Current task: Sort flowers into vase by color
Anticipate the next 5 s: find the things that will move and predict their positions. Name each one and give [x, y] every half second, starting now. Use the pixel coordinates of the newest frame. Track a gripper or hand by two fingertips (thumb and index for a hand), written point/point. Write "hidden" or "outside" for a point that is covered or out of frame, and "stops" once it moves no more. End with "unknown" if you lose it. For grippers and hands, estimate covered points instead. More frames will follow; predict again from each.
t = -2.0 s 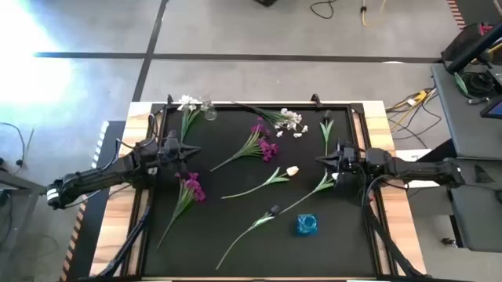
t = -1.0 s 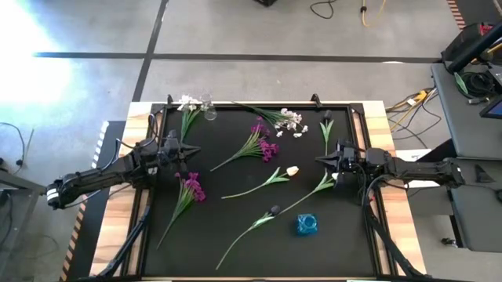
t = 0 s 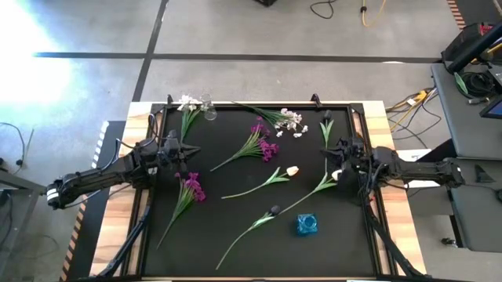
robot's right gripper: [317, 151]/[317, 151] [312, 140]/[312, 140] [315, 132]/[315, 132] [321, 126]/[321, 126] [323, 122]/[329, 123] [320, 120]/[325, 121] [324, 121]/[326, 121] [328, 104]/[328, 104] [325, 123]/[332, 123] [324, 125]/[330, 125] [325, 124]/[327, 124]

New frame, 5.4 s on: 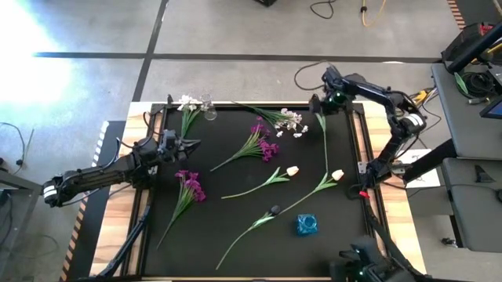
black tulip: [324, 132] [289, 87] [238, 69] [209, 64] [206, 72] [207, 80] [207, 85] [206, 89] [204, 94] [202, 99] [201, 101]
hand on the right: outside outside outside [217, 272]/[219, 263] [215, 265]/[214, 255] [212, 263]/[214, 252] [211, 262]/[215, 250] outside outside outside outside
robot's left gripper: [202, 143]/[202, 143] [201, 140]/[201, 140] [199, 138]/[199, 138] [199, 138]/[199, 138] [199, 138]/[199, 138] [199, 138]/[199, 138] [199, 137]/[199, 137] [198, 137]/[198, 137] [183, 124]/[183, 124] [166, 114]/[166, 114] [187, 138]/[187, 138]
robot's right gripper: [321, 113]/[321, 113] [290, 77]/[290, 77] [241, 60]/[241, 60] [210, 53]/[210, 53] [207, 59]/[207, 59] [205, 70]/[205, 70] [205, 76]/[205, 76] [204, 84]/[209, 79] [210, 78]/[215, 71] [238, 62]/[238, 60] [286, 55]/[286, 54]

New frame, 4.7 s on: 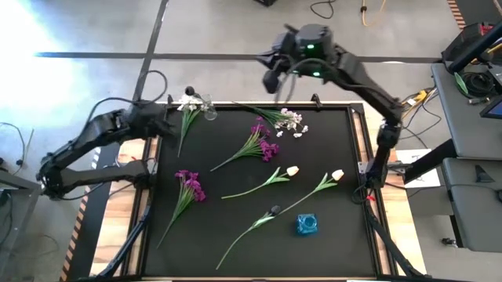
robot's left gripper: [176, 127]/[176, 127] [187, 136]/[187, 136] [178, 133]/[180, 133] [182, 132]/[188, 133] [178, 133]/[185, 135] [179, 135]/[185, 136] [182, 139]/[187, 140] [180, 138]/[186, 140] [181, 141]/[186, 143] [182, 148]/[183, 148] [176, 143]/[176, 143]
robot's right gripper: [257, 57]/[257, 57] [297, 54]/[298, 54] [295, 57]/[295, 57] [291, 58]/[292, 58] stops

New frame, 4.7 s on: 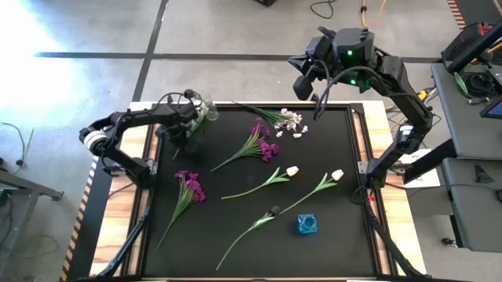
white flower bunch: [191, 122] [180, 110] [155, 76] [130, 63] [133, 59] [179, 63] [220, 68] [239, 73] [253, 85] [266, 101] [289, 131]
robot's left gripper: [181, 148]/[181, 148] [172, 139]/[172, 139] [163, 119]/[163, 119] [154, 106]/[154, 106] [173, 103]/[173, 103] [212, 113]/[212, 113] [234, 114]/[234, 114] [245, 119]/[245, 120] [244, 135]/[244, 138] [233, 151]/[233, 153] [232, 155]/[232, 156]
robot's right gripper: [290, 61]/[290, 61] [290, 61]/[290, 61] [287, 66]/[287, 66] [258, 93]/[258, 93] [235, 102]/[235, 102] [230, 101]/[232, 94] [230, 103]/[233, 93] [232, 99]/[233, 94] [241, 96]/[241, 95] [249, 109]/[249, 109] [278, 145]/[278, 144]

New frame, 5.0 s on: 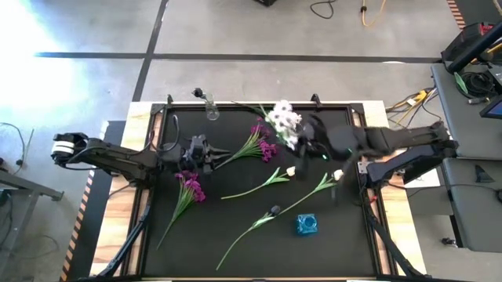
white flower bunch: [288, 129] [306, 163] [322, 189] [327, 202] [326, 208] [322, 210] [311, 213] [305, 217] [307, 216] [307, 213] [307, 211]
robot's left gripper: [232, 154]/[232, 156] [232, 155]/[232, 157] [232, 156]/[232, 158] [231, 155]/[232, 157] [231, 156]/[232, 158] [231, 157]/[232, 158] [231, 157]/[231, 158] [233, 160]/[233, 161] [230, 162]/[230, 163] [228, 170]/[228, 172] [230, 161]/[230, 162]
robot's right gripper: [276, 141]/[276, 141] [294, 180]/[294, 180] [311, 190]/[311, 190] [309, 207]/[309, 207] [309, 210]/[309, 209] [310, 209]/[310, 208] [302, 214]/[304, 210] [302, 225]/[306, 214] [310, 225]/[313, 209] [318, 216]/[319, 202] [323, 199]/[324, 191]

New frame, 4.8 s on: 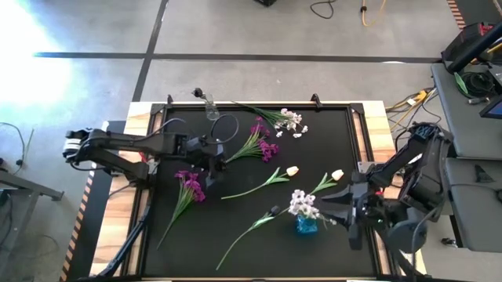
purple flower bunch: [251, 147] [251, 147] [252, 147] [254, 139] [243, 90] [215, 41] [198, 55] [192, 52] [189, 45] [192, 60] [194, 74]
hand on the left: outside outside outside outside outside [187, 274]/[182, 267] [174, 267]/[170, 257] [167, 263]/[165, 253] [163, 260]/[161, 250] [167, 262]/[165, 252] [169, 263]/[166, 254]
robot's left gripper: [228, 168]/[229, 169] [244, 152]/[245, 152] [242, 149]/[245, 156] [241, 152]/[242, 154] [251, 104]/[251, 104] [209, 41]/[210, 41] [203, 65]/[203, 65] [201, 69]/[201, 69] [197, 53]/[197, 53] [200, 72]/[200, 72] [200, 83]/[201, 84]
robot's right gripper: [320, 211]/[322, 200] [327, 165]/[327, 164] [337, 145]/[337, 145] [329, 143]/[329, 143] [326, 137]/[327, 137] [329, 126]/[329, 126] [325, 121]/[326, 121] [325, 119]/[325, 118] stops

